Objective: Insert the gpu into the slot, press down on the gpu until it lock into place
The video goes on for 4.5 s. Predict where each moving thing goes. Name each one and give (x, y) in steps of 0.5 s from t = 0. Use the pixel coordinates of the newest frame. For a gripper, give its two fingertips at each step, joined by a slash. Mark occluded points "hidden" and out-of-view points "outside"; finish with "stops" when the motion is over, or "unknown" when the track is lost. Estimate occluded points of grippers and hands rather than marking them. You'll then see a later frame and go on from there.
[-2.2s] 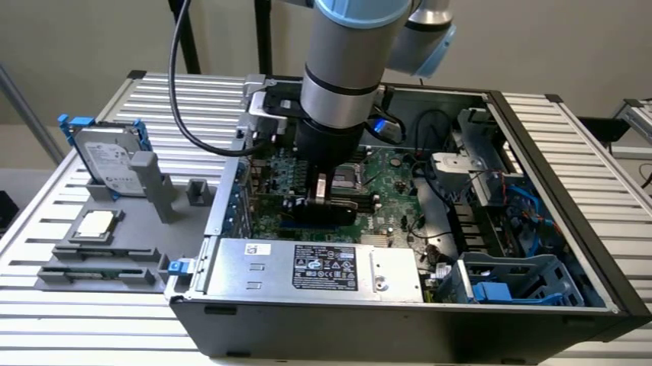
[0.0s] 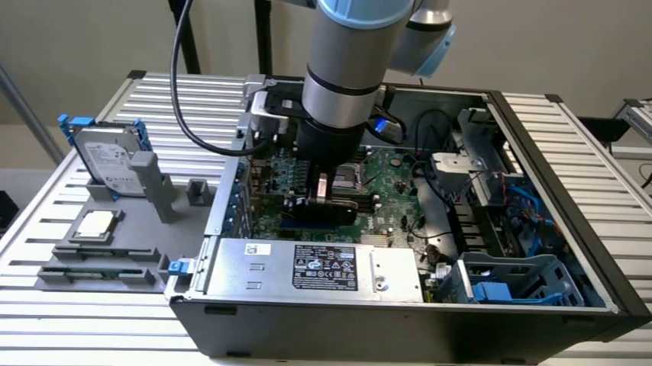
gripper: (318, 196)/(317, 205) (317, 198)/(317, 206) (317, 199)/(317, 207) (317, 200)/(317, 208) (317, 201)/(317, 209) (317, 201)/(317, 209) (317, 197)/(317, 207) (317, 186)/(317, 199) (317, 176)/(317, 189) (317, 169)/(317, 182)

